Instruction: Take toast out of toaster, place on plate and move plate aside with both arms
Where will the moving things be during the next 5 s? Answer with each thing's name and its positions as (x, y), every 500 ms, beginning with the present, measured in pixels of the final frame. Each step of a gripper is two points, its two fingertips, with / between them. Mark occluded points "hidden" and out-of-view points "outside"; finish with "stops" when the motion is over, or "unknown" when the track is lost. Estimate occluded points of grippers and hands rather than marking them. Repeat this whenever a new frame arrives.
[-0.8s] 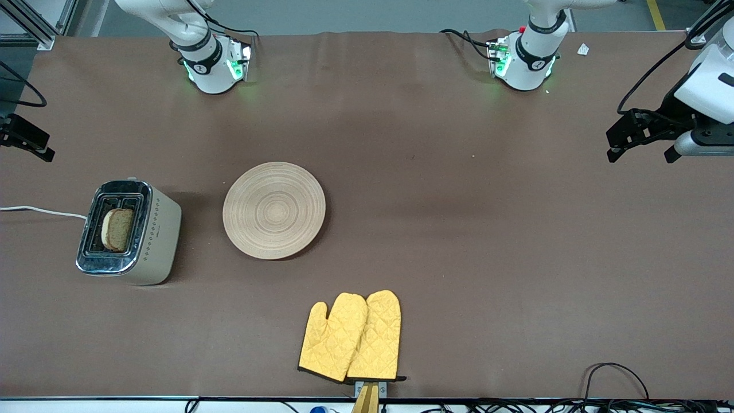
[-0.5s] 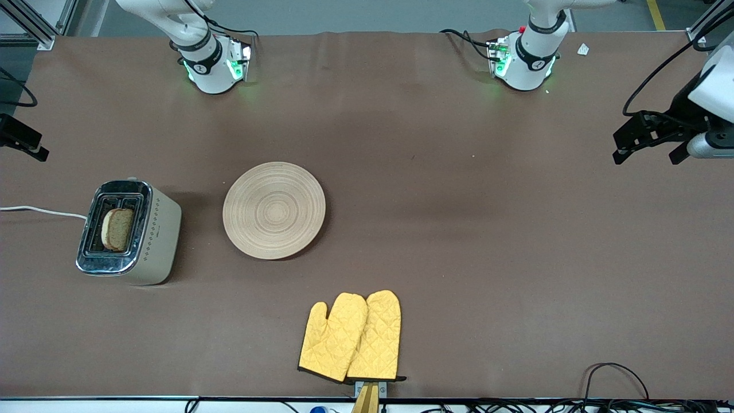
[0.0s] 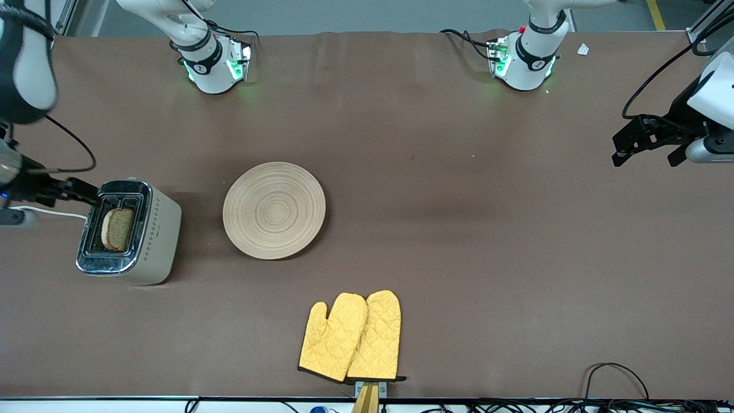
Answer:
slice of toast: (120, 229) (120, 229) (120, 229) (120, 229) (112, 227) (126, 231) (206, 233) (280, 212) (285, 206) (269, 208) (262, 210)
robot's left gripper: (616, 163)/(668, 163) (616, 163)/(667, 163) (616, 163)/(667, 163) (616, 163)/(667, 163) (616, 163)/(667, 163) (616, 163)/(667, 163) (616, 163)/(667, 163) (616, 163)/(667, 163) (609, 162)/(659, 162) (535, 172)/(568, 176) (426, 221)/(447, 221)
robot's right gripper: (55, 203)/(97, 203) (82, 224)/(121, 222) (95, 232)/(132, 230) (101, 233)/(121, 230) (104, 234)/(108, 233) (85, 226)/(91, 225) (190, 236)/(194, 235) (271, 209)/(274, 209) (271, 204)/(274, 203) (236, 209)/(246, 208) (167, 216)/(194, 208)

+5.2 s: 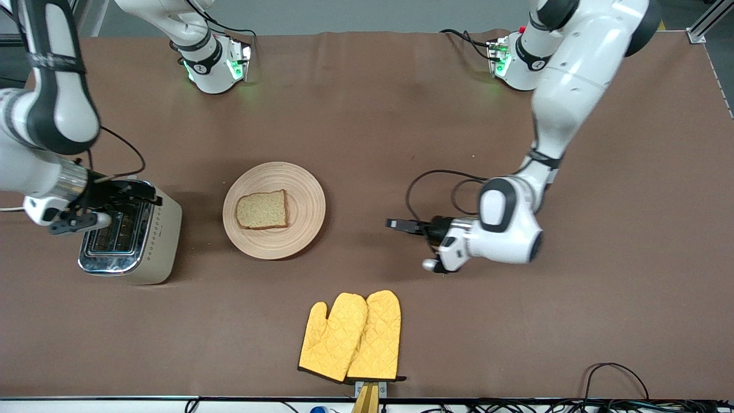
slice of toast: (262, 210) (262, 210) (263, 212) (266, 217) (322, 243) (440, 245) (491, 242) (509, 241) stops
round wooden plate: (274, 210) (274, 210) (275, 213) (278, 218) (336, 245) (453, 247) (504, 244) (520, 242) stops
robot's left gripper: (383, 223)/(403, 225) (323, 211)/(342, 216) (311, 208)/(327, 212) (313, 210)/(315, 211) (375, 248)/(377, 249) (500, 256)/(501, 257) (565, 248)/(565, 249) (564, 247)/(564, 249) (596, 252)/(607, 264) (638, 226)/(682, 246) (635, 161)/(688, 172)
robot's right gripper: (130, 209)/(159, 202) (75, 194)/(112, 191) (13, 167)/(61, 165) (5, 167)/(53, 167) (14, 166)/(62, 168) (15, 166)/(64, 168) (15, 166)/(63, 168) (17, 166)/(65, 168) (13, 166)/(62, 168) (8, 171)/(57, 171) (12, 168)/(61, 165)

